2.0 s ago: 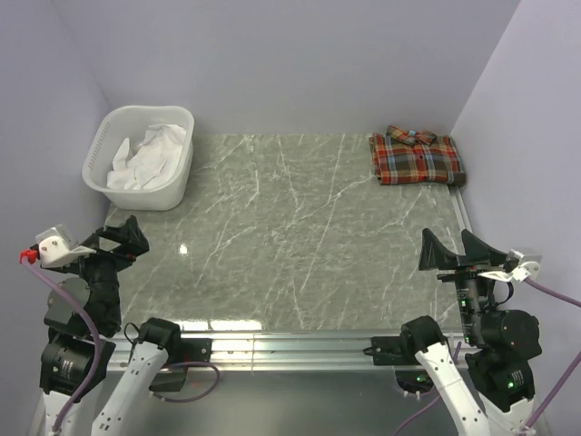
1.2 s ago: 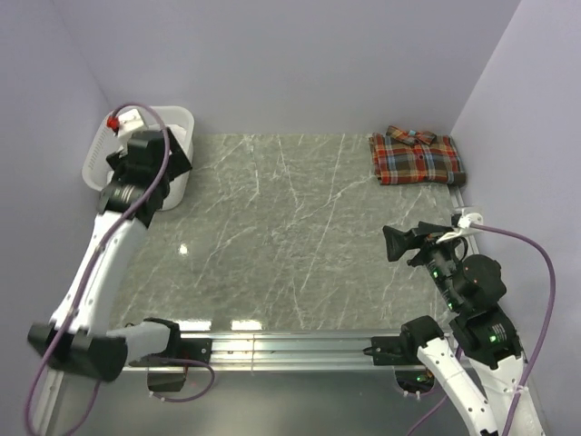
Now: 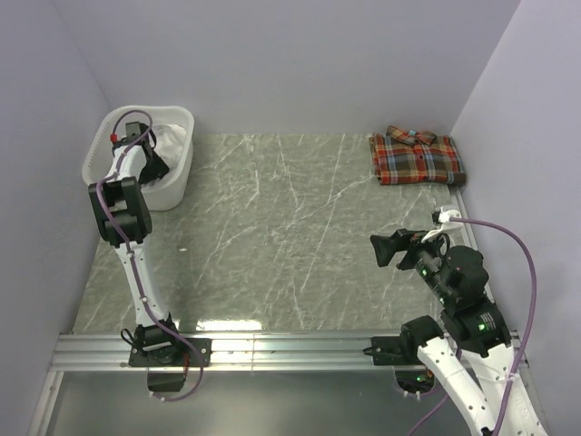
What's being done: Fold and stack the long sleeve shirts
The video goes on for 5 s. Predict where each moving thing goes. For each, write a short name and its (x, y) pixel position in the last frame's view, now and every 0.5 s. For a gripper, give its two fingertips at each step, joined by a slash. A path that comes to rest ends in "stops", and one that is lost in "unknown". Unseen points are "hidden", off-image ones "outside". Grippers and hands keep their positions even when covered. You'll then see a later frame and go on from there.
white long sleeve shirt: (150, 161) (150, 159) (128, 75) (231, 68) (311, 173) (321, 226) (326, 252) (324, 247) (321, 242) (315, 249) (314, 253)
robot's left gripper: (141, 194)/(161, 180) (150, 178)/(150, 178) (113, 75)/(113, 75) (182, 15)/(182, 15) (242, 199)/(263, 193) (209, 222)/(236, 217) (211, 230)/(237, 226) (204, 228)/(230, 222) (193, 225)/(219, 218) (150, 224)/(174, 207) (174, 227)/(199, 213)
robot's right gripper: (371, 235)/(401, 230) (369, 235)/(399, 231) (366, 235)/(394, 230) (370, 237)/(399, 231) (367, 237)/(395, 229) (336, 240)/(357, 241) (326, 245)/(344, 255) (314, 228)/(316, 229) (298, 189)/(298, 189) (232, 267)/(242, 261) (297, 238)/(324, 235)

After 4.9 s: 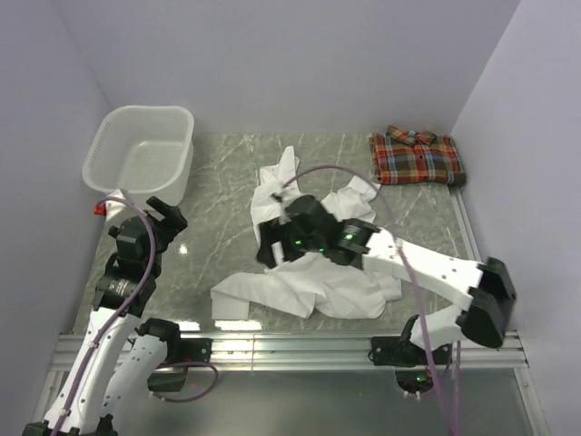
white long sleeve shirt: (314, 253) (314, 253) (314, 253) (314, 253) (314, 253) (309, 247) (294, 249) (292, 249) (291, 247) (288, 237) (286, 231)
robot's left gripper: (153, 226)/(177, 208) (234, 248)/(258, 241) (247, 241)/(269, 233) (241, 218)/(259, 209) (252, 210)/(258, 208) (230, 220)/(230, 220) (198, 263)/(198, 263) (200, 261)/(200, 261) (198, 258)/(198, 258) (195, 251)/(195, 251) (196, 249)/(196, 249)
robot's right gripper: (259, 257)/(283, 246) (351, 253)/(375, 260) (360, 252)/(379, 264) (358, 250)/(376, 263) (356, 249)/(374, 262) (361, 241)/(376, 256) (365, 230)/(380, 246) (362, 233)/(387, 245) (361, 260)/(378, 269) (360, 230)/(382, 242) (367, 262)/(388, 275)

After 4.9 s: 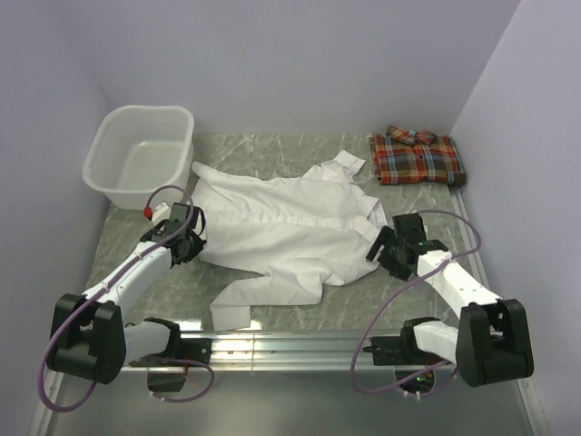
white long sleeve shirt: (286, 231) (286, 231) (287, 225) (281, 208) (278, 192) (284, 204) (289, 174) (296, 182) (286, 204) (291, 210) (305, 216)
robot's left gripper: (196, 249)/(196, 249) (196, 247)/(196, 247) (193, 246)/(193, 246) (164, 183)/(164, 183) (96, 117)/(96, 117) (54, 98)/(54, 98) (99, 66)/(99, 66) (13, 83)/(13, 83) outside (161, 103)/(161, 103) (190, 137)/(212, 127)
robot's right gripper: (368, 259)/(390, 272) (363, 259)/(374, 268) (365, 268)/(365, 268) (395, 195)/(395, 195) (457, 154)/(457, 154) (505, 142)/(505, 142) (477, 98)/(477, 98) (534, 135)/(534, 135) (550, 135)/(550, 135) (422, 109)/(422, 109) (373, 126)/(395, 133)

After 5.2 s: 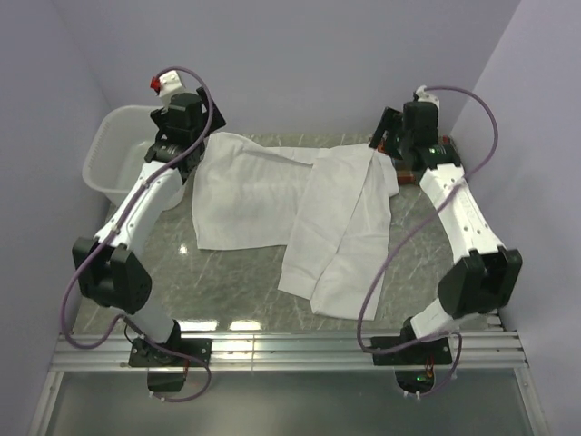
white long sleeve shirt: (306, 215) (306, 215) (306, 215) (299, 222) (292, 229) (290, 232) (290, 236) (290, 257) (285, 259) (286, 259) (300, 256)
robot's left gripper: (184, 127)/(213, 113) (216, 214)/(243, 204) (221, 231)/(246, 221) (211, 236)/(235, 223) (197, 256)/(222, 240) (211, 211)/(236, 196) (215, 240)/(240, 226) (205, 275)/(229, 257) (191, 203)/(211, 181) (193, 205)/(212, 183) (193, 207)/(211, 185)
robot's right gripper: (373, 140)/(399, 149) (336, 260)/(360, 260) (314, 301)/(338, 291) (331, 307)/(332, 306) (311, 294)/(331, 282) (336, 220)/(354, 227) (341, 243)/(357, 253) (353, 275)/(375, 289) (356, 209)/(374, 223) (354, 210)/(368, 226) (382, 228)/(396, 247)

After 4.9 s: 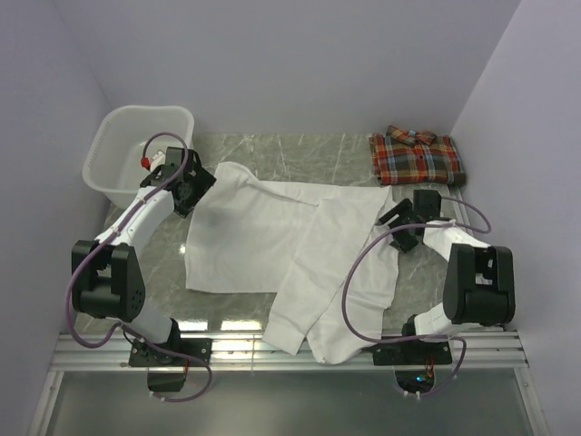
white long sleeve shirt: (299, 257) (306, 253) (306, 253) (306, 254) (299, 262) (298, 269) (299, 269) (299, 269) (299, 269) (297, 268) (293, 265)
robot's left gripper: (192, 207)/(211, 185) (207, 178)/(223, 157) (217, 170)/(233, 151) (229, 193)/(243, 174) (211, 220)/(225, 200) (196, 216)/(211, 194) (207, 201)/(219, 180) (212, 202)/(220, 189) (214, 198)/(215, 196) (209, 195)/(212, 192) (206, 182)/(208, 181)
robot's right gripper: (377, 224)/(391, 243) (384, 211)/(400, 228) (362, 216)/(380, 228) (351, 222)/(369, 233) (353, 244)/(370, 258) (357, 251)/(375, 265) (361, 253)/(380, 265) (361, 255)/(381, 267) (357, 247)/(373, 258) (354, 245)/(364, 253) (361, 248)/(361, 248)

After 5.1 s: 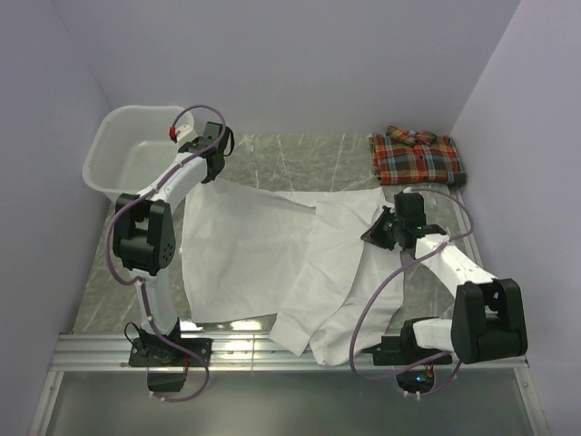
robot's left gripper: (203, 176)/(205, 175) (197, 183)/(199, 181) (197, 207)/(200, 204) (202, 177)/(205, 174) (193, 220)/(199, 214) (184, 263)/(202, 238) (177, 285)/(195, 262) (210, 246)/(214, 243) (184, 263)/(206, 247) (170, 251)/(189, 229) (191, 240)/(193, 238)
robot's right gripper: (363, 237)/(363, 237) (368, 232)/(368, 232) (372, 236)/(372, 236) (377, 229)/(377, 229) (376, 243)/(376, 243) (367, 238)/(384, 248) (342, 237)/(362, 243) (343, 236)/(363, 241) stops

